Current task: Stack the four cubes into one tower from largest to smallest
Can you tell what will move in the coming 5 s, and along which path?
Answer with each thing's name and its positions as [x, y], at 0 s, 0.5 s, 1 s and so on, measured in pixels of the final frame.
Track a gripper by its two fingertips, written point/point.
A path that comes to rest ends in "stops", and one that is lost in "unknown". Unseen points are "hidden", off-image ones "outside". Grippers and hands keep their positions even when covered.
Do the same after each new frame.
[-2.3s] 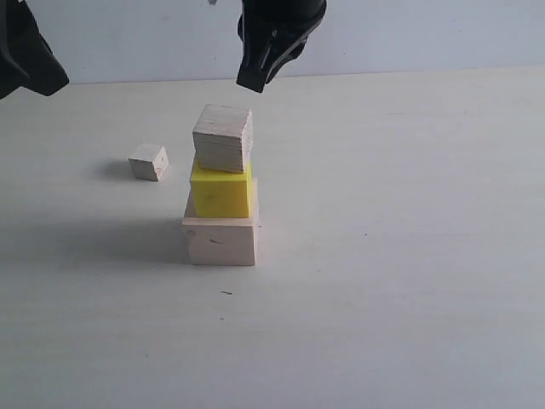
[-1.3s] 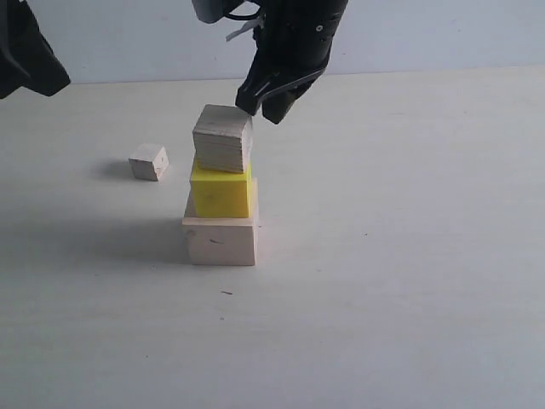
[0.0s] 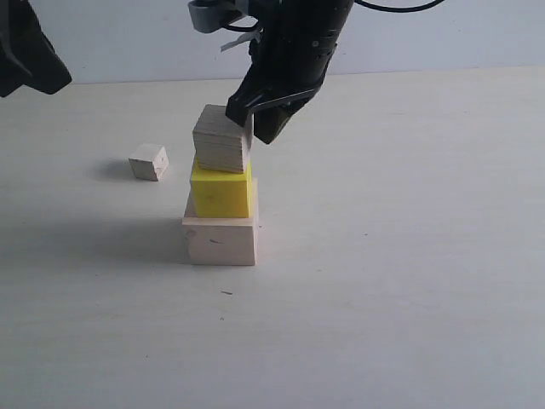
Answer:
medium wooden cube: [223, 138] [218, 139] [215, 139] stops
robot's left gripper: [44, 58]/[64, 88] [44, 58]/[64, 88] [44, 58]/[64, 88] [44, 58]/[64, 88] [44, 58]/[64, 88] [44, 57]/[64, 88] [69, 97]/[87, 125] [95, 123]/[96, 123] [135, 150]/[136, 150] [152, 144]/[153, 144] [152, 144]/[153, 144]
robot's right gripper: [264, 139]/[265, 139] [253, 141]/[253, 141] [256, 138]/[256, 138] [253, 129]/[253, 129] [248, 127]/[248, 127] [285, 105]/[285, 105] [302, 121]/[302, 121] [292, 135]/[292, 135] [264, 164]/[264, 164] [248, 189]/[248, 190] [256, 202]/[256, 202]

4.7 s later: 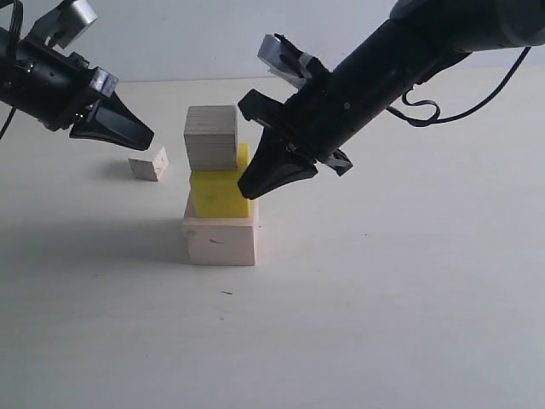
robot's left gripper: [152, 144]/[153, 144] [157, 147]/[157, 147] [172, 167]/[172, 167] [172, 167]/[172, 167] [175, 163]/[176, 163] [175, 148]/[176, 148] [184, 141]/[184, 141] [194, 151]/[195, 151] [194, 152]/[194, 152] [187, 147]/[187, 147] [132, 102]/[132, 102]
robot's right gripper: [243, 195]/[244, 195] [265, 195]/[266, 195] [255, 194]/[255, 194] [251, 196]/[251, 196] [252, 187]/[252, 187] [255, 158]/[255, 158] [245, 149]/[246, 150] [246, 155]/[246, 155] [245, 155]/[246, 155] [247, 152]/[247, 152] [288, 107]/[288, 107]

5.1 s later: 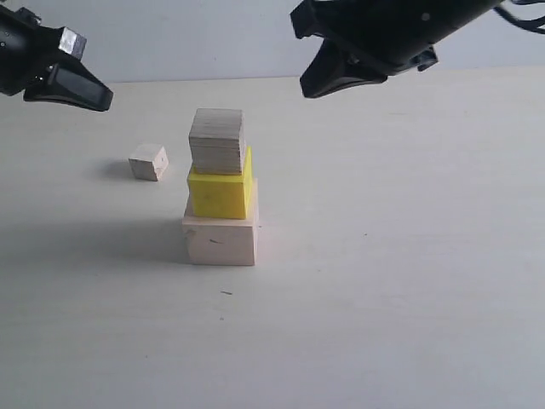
small wooden cube: [149, 162] [149, 162] [149, 162] [149, 162] [149, 162] [149, 162] [149, 162] [149, 162] [148, 158] [141, 138] [146, 91]
robot's left gripper: [114, 104]/[115, 104] [85, 119]/[115, 117] [118, 115]/[157, 118] [123, 127]/[162, 130] [133, 142]/[171, 148] [132, 146]/[170, 155] [133, 153]/[171, 162] [135, 150]/[172, 159] [138, 157]/[173, 165] [136, 137]/[164, 143] [114, 37]/[123, 35]
robot's right gripper: [303, 92]/[303, 92] [368, 183]/[368, 183] [378, 199]/[378, 199] [378, 201]/[378, 201] [378, 202]/[378, 202] stops

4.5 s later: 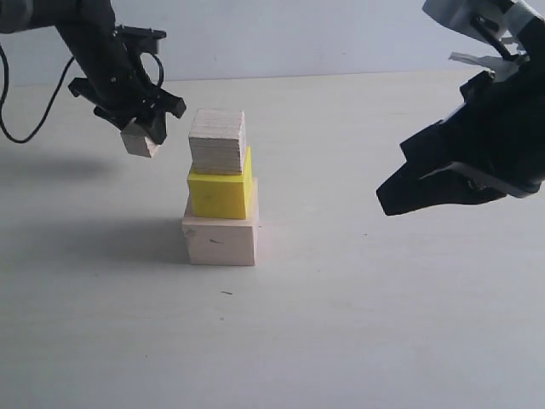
small wooden cube: [141, 138] [146, 91] [149, 60] hidden hidden [207, 12] [222, 34] [237, 57] [227, 62] [227, 63] [226, 79]
robot's left gripper: [136, 137]/[164, 143] [114, 37]/[123, 35] [171, 32]/[179, 37] outside outside outside [274, 15]/[278, 35] [263, 33]/[266, 55] [248, 46]/[250, 69] [246, 47]/[249, 70] [246, 62]/[246, 89]
robot's right gripper: [378, 207]/[378, 207] [377, 206]/[378, 206] [409, 127]/[409, 127] [430, 153]/[431, 153] [429, 151]/[430, 151] [429, 152]/[429, 152] [428, 177]/[428, 177] stops

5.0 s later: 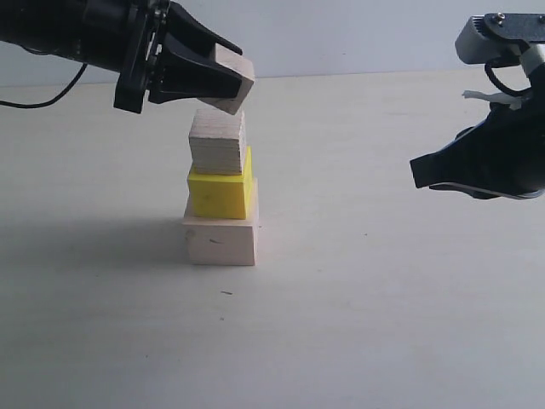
small wooden cube: [226, 79] [221, 77] [216, 75] [219, 83] [231, 92] [230, 95] [229, 96] [225, 98] [217, 101] [211, 101] [210, 101]
robot's left gripper: [246, 62]/[246, 89] [230, 63]/[229, 92] [228, 53]/[229, 80] [233, 63]/[236, 86] [249, 74]/[251, 98] [248, 80]/[249, 104] [247, 82]/[249, 106] [246, 88]/[246, 113] [231, 87]/[230, 112] stops

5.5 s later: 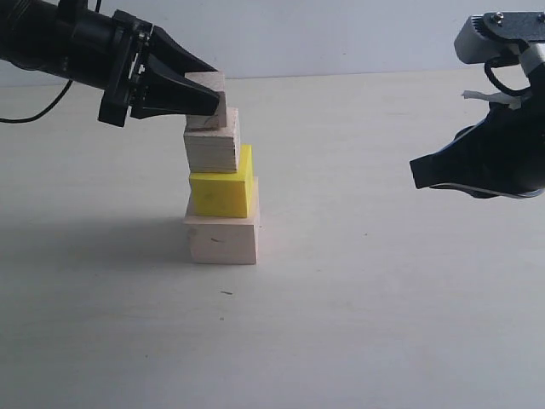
robot's left gripper: [224, 84]/[224, 108] [223, 85]/[223, 109] [224, 76]/[226, 109] [225, 66]/[229, 99] [221, 10]/[227, 45] outside [166, 6]/[166, 7] [139, 40]/[139, 39] [141, 54]/[141, 54] [145, 67]/[145, 66] [176, 91]/[177, 90]
robot's right gripper: [427, 178]/[427, 178] [427, 178]/[427, 178] [427, 178]/[427, 178] [427, 178]/[427, 178] [427, 178]/[427, 178] [425, 178]/[425, 178] [408, 165]/[409, 165] [363, 91]/[364, 91] [304, 97]/[304, 97] [324, 67]/[325, 67] [288, 91]/[288, 91]

